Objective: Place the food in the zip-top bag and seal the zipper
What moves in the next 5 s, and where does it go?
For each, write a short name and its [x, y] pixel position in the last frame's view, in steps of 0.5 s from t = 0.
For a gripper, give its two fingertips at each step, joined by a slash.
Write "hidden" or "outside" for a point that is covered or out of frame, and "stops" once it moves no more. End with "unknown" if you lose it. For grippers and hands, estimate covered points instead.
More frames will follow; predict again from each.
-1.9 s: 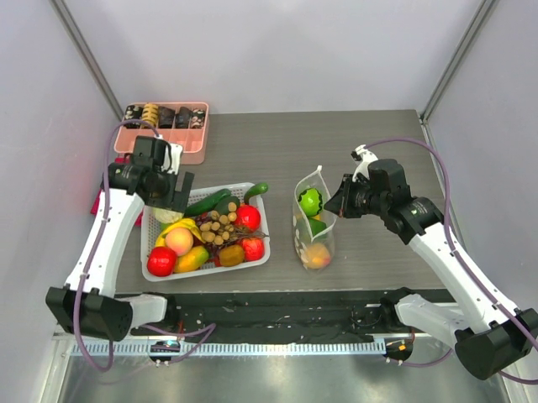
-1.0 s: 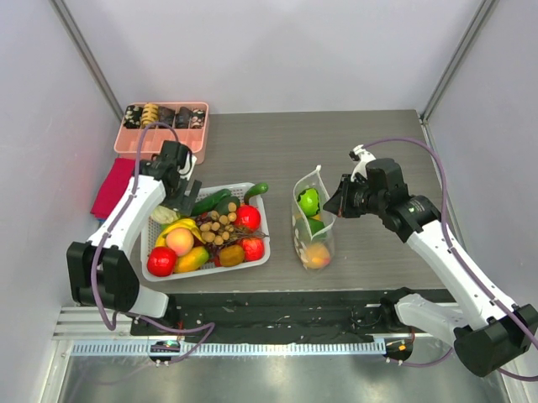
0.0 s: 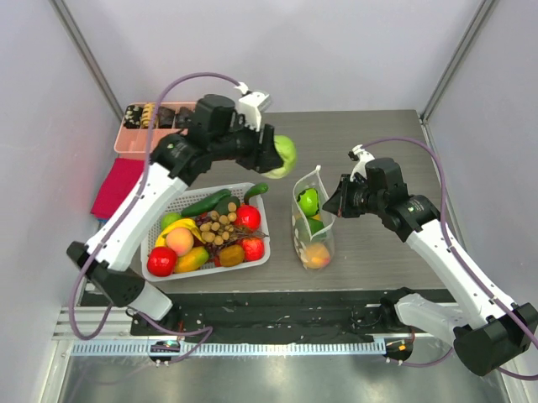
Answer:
pale green cabbage: [277, 157] [294, 188] [308, 223] [319, 237] [321, 240] [322, 243] [322, 244] [315, 238] [307, 235] [304, 246] [299, 262]
clear dotted zip-top bag: [314, 222] [313, 224] [312, 227] [309, 228] [311, 230] [310, 234] [312, 231] [310, 225] [308, 221] [312, 231] [317, 250]
small striped watermelon: [308, 201] hidden [307, 204] [306, 211] [308, 212] [310, 215] [312, 213] [319, 203] [320, 201] [331, 217] [337, 248]
orange peach: [316, 255] [317, 254] [322, 254] [326, 256] [327, 257] [330, 259] [325, 254] [300, 239] hidden hidden hidden
dark green lime: [313, 228] hidden hidden [299, 234] [300, 236] [301, 239] [302, 235] [299, 219] [302, 215] [308, 224] [316, 247]
yellow bell pepper: [309, 218] hidden hidden [298, 223] [300, 224] hidden hidden hidden hidden hidden [356, 251]
robot's left gripper: [269, 156]/[282, 162] [306, 189]/[318, 194] [300, 221]/[315, 231] [278, 189]/[300, 202] [283, 193]/[304, 206] [292, 204]/[307, 213] [285, 217]/[285, 218] [318, 203]/[318, 203] [310, 200]/[310, 200] [317, 208]/[316, 209] [320, 225]/[320, 225]
robot's right gripper: [325, 207]/[325, 207] [326, 207]/[326, 207] [330, 203]/[330, 203] [330, 202]/[330, 202] [332, 208]/[332, 208] [334, 212]/[334, 212] [334, 215]/[334, 215] [308, 214]/[324, 211] [335, 226]/[357, 200] [344, 241]/[364, 213] [342, 256]/[352, 226]

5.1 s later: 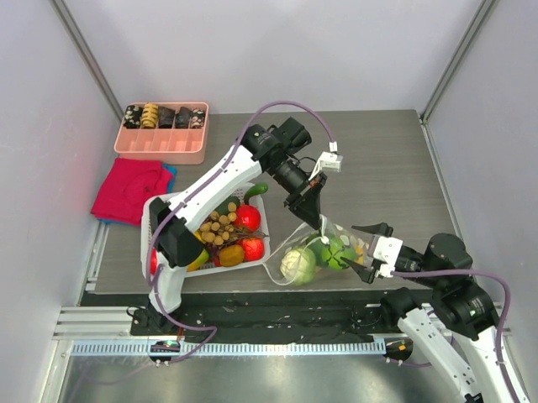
pale green cabbage: [298, 265] [304, 268] [308, 269] [308, 267] [308, 261] [310, 259] stops
clear dotted zip-top bag: [318, 254] [317, 257] [316, 257] [318, 256] [322, 254] [324, 254] [324, 255] [324, 257] [324, 258] [324, 256] [329, 256]
small striped watermelon: [338, 254] [343, 253] [345, 251] [346, 250] [351, 257] [355, 259] stops
dark green lime: [318, 252] [322, 252] [325, 253] [326, 252] [332, 255] [335, 257] stops
yellow bell pepper: [356, 251] hidden hidden hidden [361, 264] [362, 269] stops
robot's left gripper: [320, 228]/[320, 228] [324, 237]/[324, 237] [323, 243]/[323, 243] [306, 223]/[311, 231] [328, 207]/[327, 235] [346, 221]/[342, 242] [351, 234]/[350, 242] [347, 239]/[347, 242] [344, 241]/[344, 241] [321, 241]/[321, 242] [291, 245]/[291, 245]
robot's right gripper: [341, 255]/[351, 227] [339, 260]/[346, 234] [338, 245]/[341, 236] [340, 239]/[340, 239] [344, 241]/[344, 241] [345, 242]/[345, 242] [345, 242]/[345, 242] [345, 243]/[345, 243] [346, 245]/[346, 245] [348, 244]/[348, 244] [356, 235]/[356, 235]

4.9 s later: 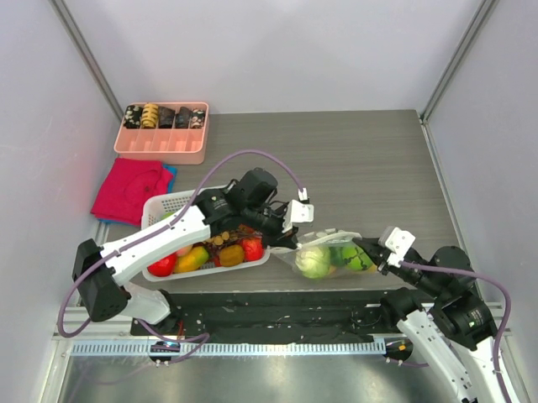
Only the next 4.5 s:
pale green cabbage: [314, 260] [315, 263] [320, 260] [337, 233] [322, 225] [325, 228] [313, 182] [311, 220] [310, 231] [310, 230]
clear dotted zip-top bag: [328, 255] [335, 257] [338, 254] [356, 237] [346, 233] [347, 232] [332, 190] [327, 216] stops
small striped watermelon: [357, 257] [361, 260] [366, 257] [373, 240] [360, 234] [362, 233] [348, 196] [350, 215] [348, 221] [346, 222]
orange peach: [324, 264] [322, 274] [324, 270] [351, 254] [333, 247] [337, 248] [311, 195] [305, 209] [303, 206] [303, 201]
dark green lime: [337, 256] [340, 261] [344, 259] [360, 241] [345, 234] [346, 233] [332, 189] hidden [325, 208] [325, 208]
yellow bell pepper: [365, 264] [362, 274] [366, 271] [386, 261] [369, 256] [375, 253] [342, 211] [342, 207] [342, 202] [342, 200]
robot's left gripper: [296, 245]/[296, 246] [276, 246]/[276, 247] [277, 244]/[277, 244] [285, 196]/[292, 219] [308, 186]/[311, 209] [324, 211]/[324, 211] [329, 175]/[329, 175] [326, 231]/[327, 232] [323, 224]/[338, 243] [221, 139]/[246, 145]
robot's right gripper: [354, 236]/[354, 236] [365, 233]/[365, 233] [372, 231]/[372, 231] [364, 203]/[364, 203] [352, 200]/[352, 200] [353, 204]/[353, 204] [345, 211]/[374, 189] [358, 203]/[391, 190] [369, 199]/[404, 192] [356, 190]/[390, 185]

